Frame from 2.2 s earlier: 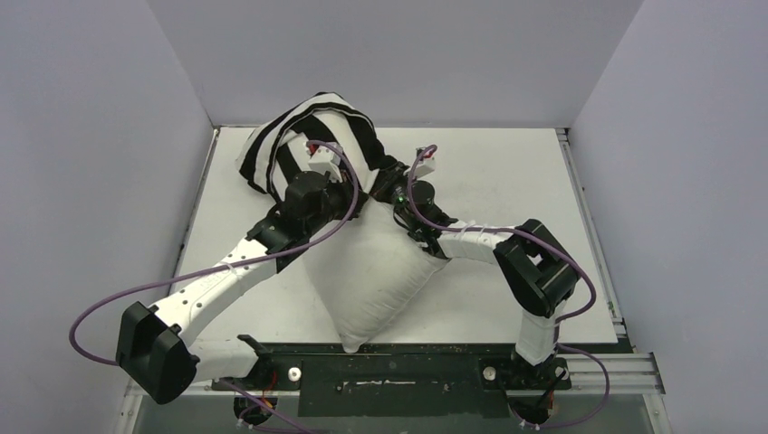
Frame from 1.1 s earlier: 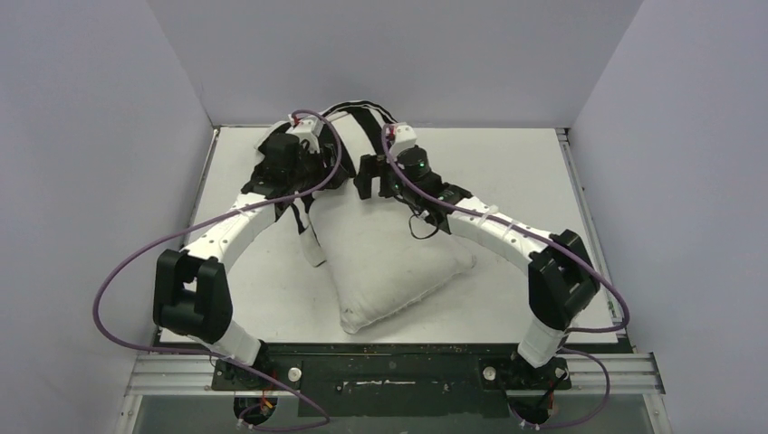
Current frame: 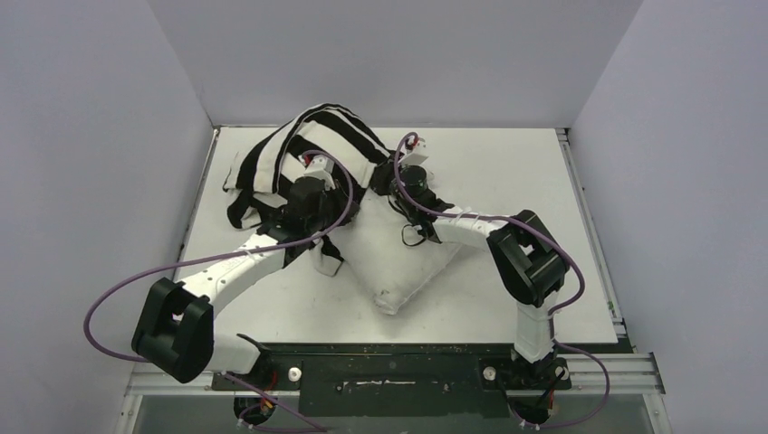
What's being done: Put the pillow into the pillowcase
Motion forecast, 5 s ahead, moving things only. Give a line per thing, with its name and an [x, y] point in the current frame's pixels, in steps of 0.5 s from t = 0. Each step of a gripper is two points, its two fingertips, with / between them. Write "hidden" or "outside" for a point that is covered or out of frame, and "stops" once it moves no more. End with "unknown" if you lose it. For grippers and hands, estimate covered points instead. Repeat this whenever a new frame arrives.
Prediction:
white pillow: [373, 211] [371, 211] [373, 211] [373, 209] [371, 202] [371, 198] [363, 196] [372, 195] [373, 198] [373, 196] [360, 204]
black and white striped pillowcase: [308, 167] [320, 171] [314, 169] [309, 169] [307, 162] [308, 158] [305, 166] [326, 152] [329, 151] [329, 149] [302, 170]
robot's left gripper: [357, 207]/[359, 207] [296, 190]/[312, 184] [293, 230]/[305, 221] [304, 254]/[315, 244] [312, 249]/[325, 238] [317, 220]/[319, 219] [355, 252]/[357, 252] [346, 174]/[352, 175] [291, 221]/[318, 211] [331, 200]/[333, 199] [365, 238]/[367, 238]
robot's right gripper: [369, 170]/[371, 171] [365, 165]/[396, 157] [323, 240]/[346, 208] [338, 223]/[340, 221] [336, 216]/[340, 214] [338, 207]/[342, 206] [348, 180]/[352, 181] [364, 163]/[367, 164] stops

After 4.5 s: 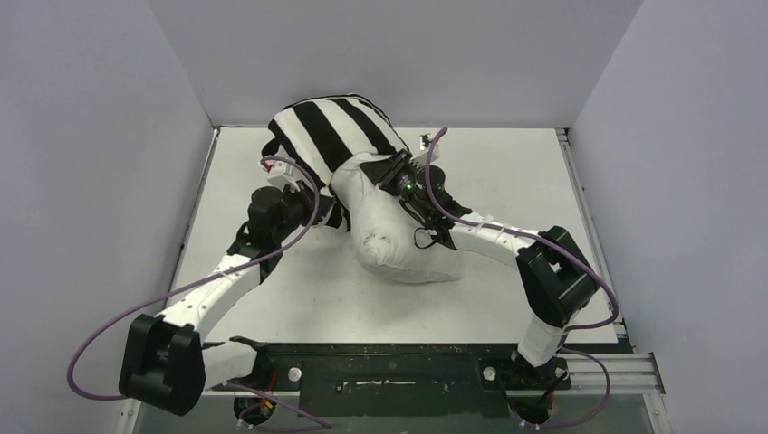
white pillow: [373, 195] [359, 205] [346, 212] [363, 230] [371, 224] [379, 218] [383, 210] [376, 220] [374, 221] [371, 207] [349, 184]
black and white striped pillowcase: [329, 149] [299, 172] [275, 175] [289, 198] [301, 192] [313, 184] [336, 165] [320, 193] [313, 197] [311, 189] [310, 163]
robot's left gripper: [332, 199]/[334, 198] [365, 238]/[367, 238] [380, 179]/[383, 179] [388, 166]/[401, 165] [356, 168]/[379, 172] [373, 199]/[376, 200] [428, 246]/[431, 247] [381, 202]/[402, 205] [359, 248]/[381, 252] [361, 227]/[363, 228] [392, 201]/[394, 201]
robot's right gripper: [363, 164]/[366, 165] [362, 164]/[364, 166] [363, 161]/[365, 163] [398, 160]/[413, 174] [455, 145]/[482, 153] [443, 213]/[470, 215] [441, 209]/[461, 218] [433, 202]/[461, 203] [399, 258]/[419, 221] [384, 248]/[386, 244] [389, 171]/[393, 169]

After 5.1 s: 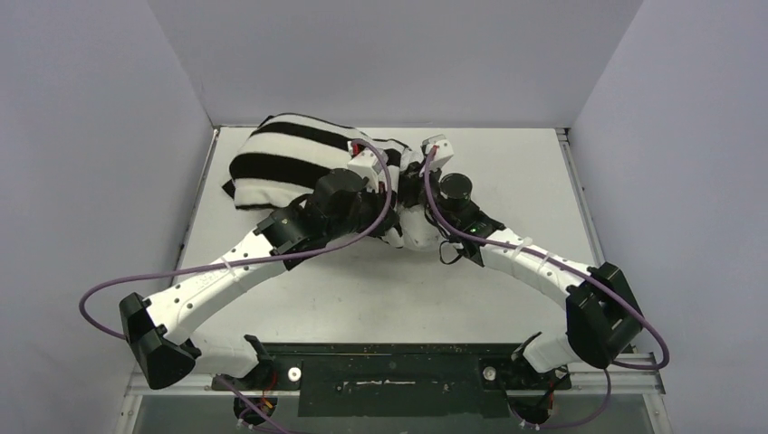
white pillow: [344, 186] [370, 216] [380, 227] [381, 230] [384, 239] [383, 239] [383, 236] [384, 232] [380, 227] [375, 223] [370, 218]
black and white striped pillowcase: [308, 167] [328, 207] [337, 222] [340, 223] [343, 232] [340, 230] [333, 224] [323, 215] [318, 212] [314, 209] [311, 207]
robot's left gripper: [397, 217]/[399, 218] [432, 195]/[434, 196] [396, 185]/[414, 188] [230, 192]/[259, 178] [233, 251]/[247, 231] [245, 233]/[246, 231] [229, 118]/[240, 110] [319, 171]/[338, 170] [366, 246]/[388, 249] [404, 245]/[407, 246] [388, 255]/[400, 257]
robot's right gripper: [390, 174]/[393, 172] [422, 178]/[426, 177] [452, 193]/[456, 191] [452, 215]/[456, 213] [451, 240]/[454, 238] [448, 240]/[451, 238] [426, 249]/[429, 246] [407, 243]/[410, 240] [396, 234]/[400, 233] [392, 219]/[395, 219] [394, 217]/[400, 217]

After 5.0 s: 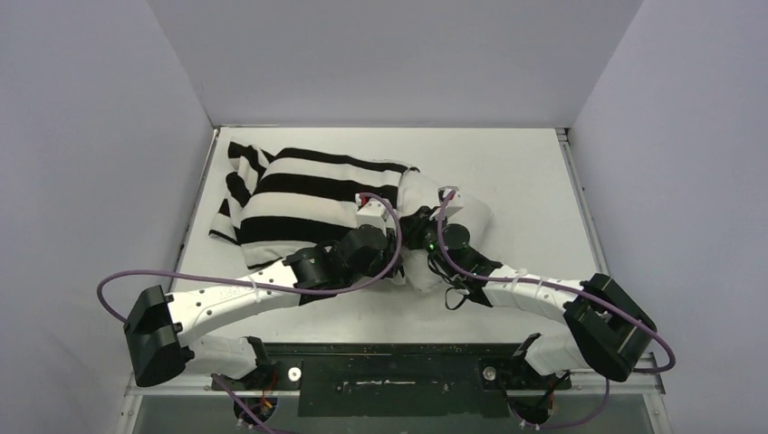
white pillow: [370, 218] [371, 219] [371, 218] [368, 215] [366, 212] [380, 217] [388, 219] [391, 225] [393, 233] [393, 237] [392, 239]
black and white striped pillowcase: [311, 207] [312, 208] [313, 207] [311, 204] [310, 199] [322, 205] [328, 208] [342, 197] [358, 182] [367, 171] [369, 163]
robot's left gripper: [390, 257]/[401, 258] [312, 206]/[340, 202] [233, 247]/[254, 221] [240, 266]/[250, 238] [211, 240]/[221, 208] [223, 249]/[229, 219] [249, 249]/[256, 224] [210, 146]/[210, 144] [289, 26]/[291, 23] [368, 123]/[388, 126] [422, 151]/[435, 173]
robot's right gripper: [393, 217]/[398, 217] [409, 225]/[444, 208] [373, 274]/[384, 233] [383, 269]/[376, 238] [385, 237]/[385, 233] [412, 240]/[413, 235] [424, 240]/[426, 236] [384, 232]/[386, 227] [438, 181]/[441, 181] [462, 189]/[488, 197] [445, 201]/[461, 215]

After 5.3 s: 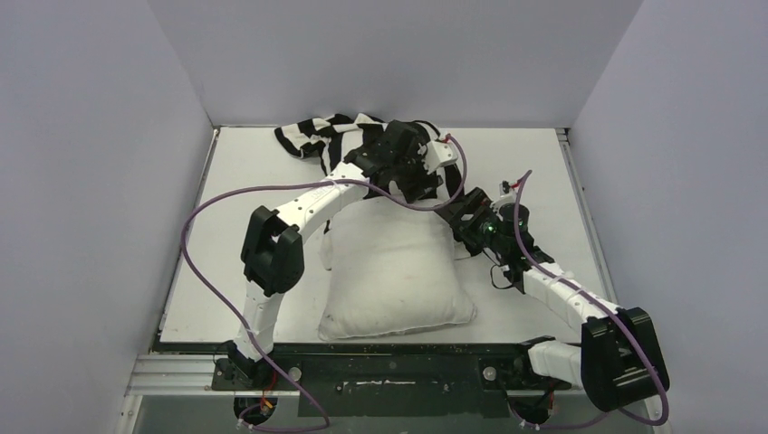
white pillow: [391, 240] [392, 241] [395, 235] [393, 227] [392, 227] [392, 226] [393, 222] [395, 217] [393, 217] [389, 216] [400, 210]
robot's left gripper: [415, 171]/[425, 194] [422, 183]/[423, 185] [426, 206]/[427, 208] [406, 153]/[419, 169] [417, 167]/[425, 186] [435, 177]/[436, 180] [427, 204]/[429, 206] [401, 154]/[413, 162] [299, 172]/[309, 168] [302, 206]/[307, 200] [327, 198]/[339, 196]
robot's right gripper: [435, 208]/[450, 223] [432, 210]/[433, 211] [431, 194]/[432, 195] [436, 188]/[437, 189] [432, 189]/[433, 190] [430, 190]/[431, 191] [419, 180]/[420, 181] [439, 167]/[453, 177] [376, 166]/[414, 161] [342, 215]/[363, 200] [365, 204]/[369, 202]

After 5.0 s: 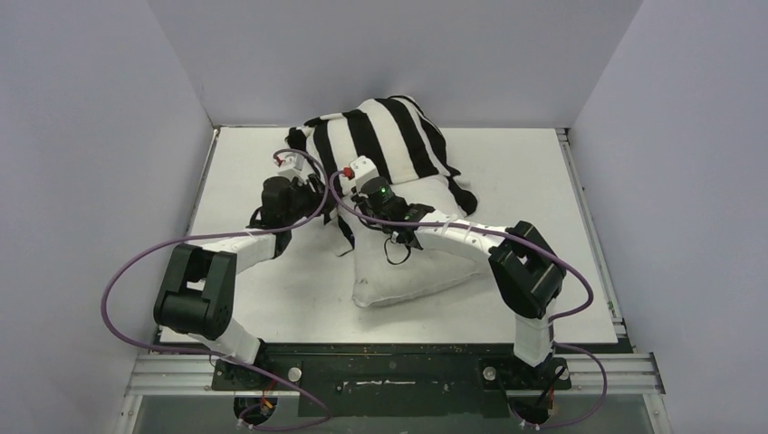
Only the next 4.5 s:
white pillow: [401, 210] [401, 210] [401, 210] [399, 210] [393, 210] [387, 210] [387, 210] [386, 211] [378, 211] [365, 209]
black and white striped pillowcase: [377, 147] [377, 147] [377, 147] [370, 150] [352, 158] [334, 167] [324, 174] [318, 175] [313, 169] [307, 160]
robot's left gripper: [327, 197]/[339, 194] [331, 193]/[346, 194] [330, 193]/[347, 198] [342, 189]/[344, 190] [336, 203]/[338, 204] [339, 231]/[341, 231] [339, 199]/[351, 200] [373, 171]/[392, 178] [387, 166]/[389, 167] [399, 163]/[402, 164]
robot's right gripper: [366, 204]/[369, 202] [363, 203]/[366, 201] [361, 204]/[364, 202] [361, 199]/[364, 198] [353, 181]/[357, 181] [344, 193]/[354, 193] [403, 175]/[429, 171] [419, 185]/[439, 183] [409, 189]/[411, 189] [386, 171]/[388, 171]

